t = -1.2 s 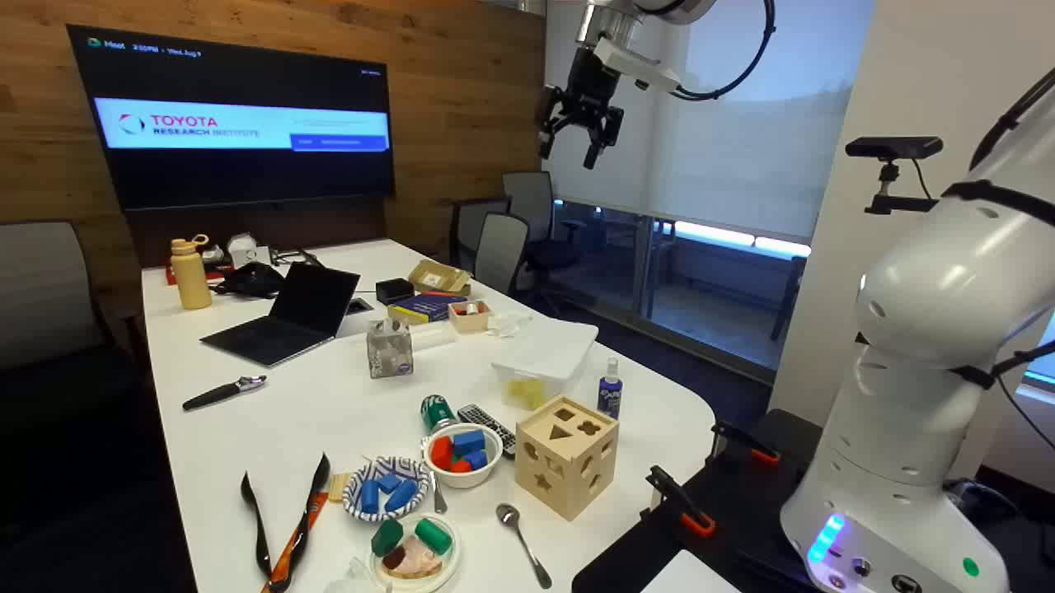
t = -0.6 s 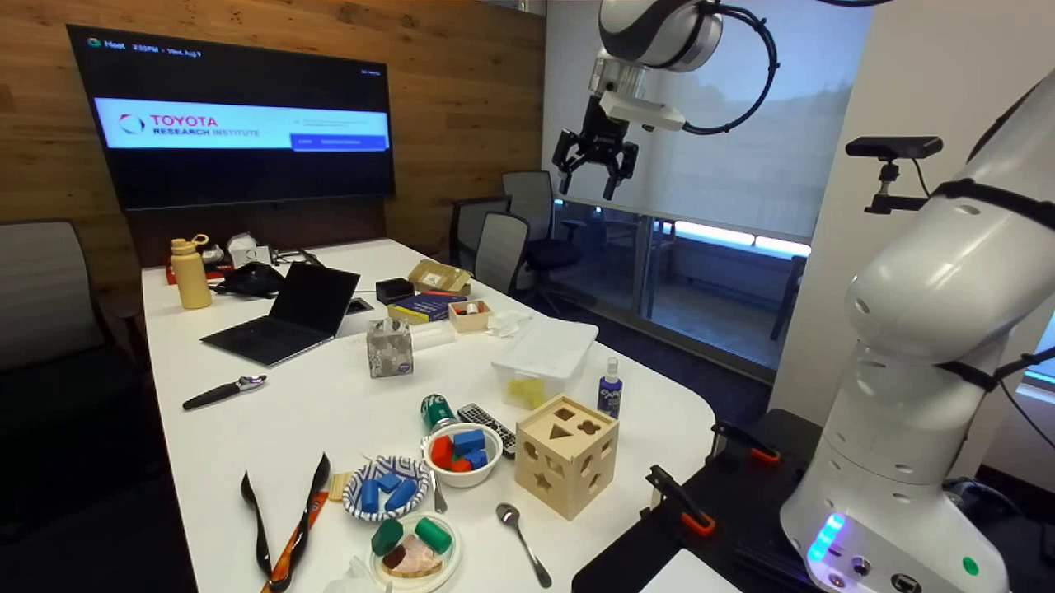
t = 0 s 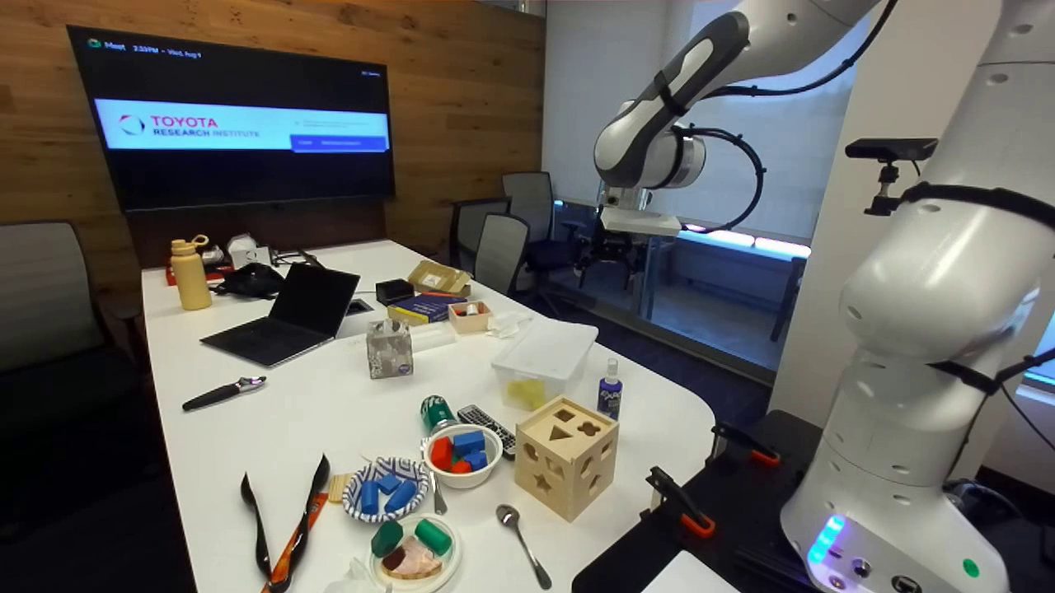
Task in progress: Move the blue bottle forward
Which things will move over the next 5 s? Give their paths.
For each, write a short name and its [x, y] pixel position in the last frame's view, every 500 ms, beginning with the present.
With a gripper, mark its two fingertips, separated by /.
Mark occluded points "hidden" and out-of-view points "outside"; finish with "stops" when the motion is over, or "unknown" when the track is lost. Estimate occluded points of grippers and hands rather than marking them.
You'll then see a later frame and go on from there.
blue spray bottle: [608, 399] [608, 399] [608, 399] [608, 399] [607, 398] [605, 397] [601, 392] [599, 380] [590, 379] [581, 390] [585, 389]
clear bottle cap: [612, 367] [612, 367] [612, 367] [612, 367] [611, 367] [610, 365] [606, 360] [603, 346] [602, 321] [604, 298] [614, 306]
gripper: [620, 288]/[581, 286] [631, 328]/[592, 326] [636, 353]/[596, 349] [634, 364]/[600, 360] [619, 368]/[607, 366] [617, 366]/[606, 364] [611, 361]/[601, 360] [610, 350]/[599, 349] [607, 320]/[596, 320] [608, 297]/[597, 296] [620, 302]/[609, 302]

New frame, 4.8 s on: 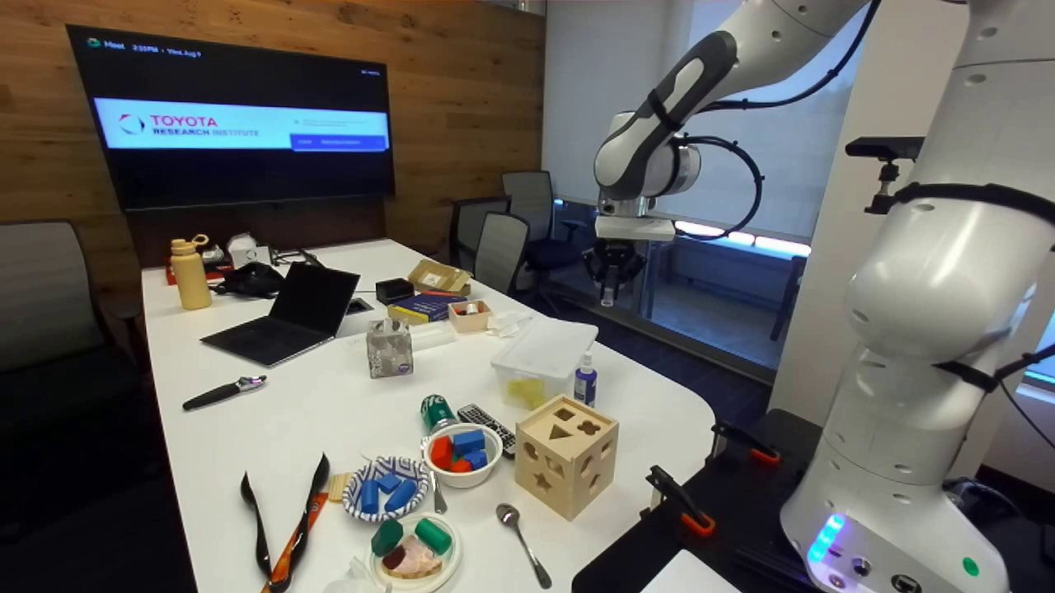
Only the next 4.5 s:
clear bottle cap: [607, 296] [624, 321] [629, 354] [630, 387] [630, 411] stops
gripper: [612, 298]/[601, 298] [630, 320]/[619, 318] [645, 362]/[634, 359] [635, 392]/[625, 390] [637, 417]/[626, 415] [646, 416]/[620, 409] [639, 373]/[604, 365] [643, 362]/[607, 355] [650, 368]/[613, 362] unknown

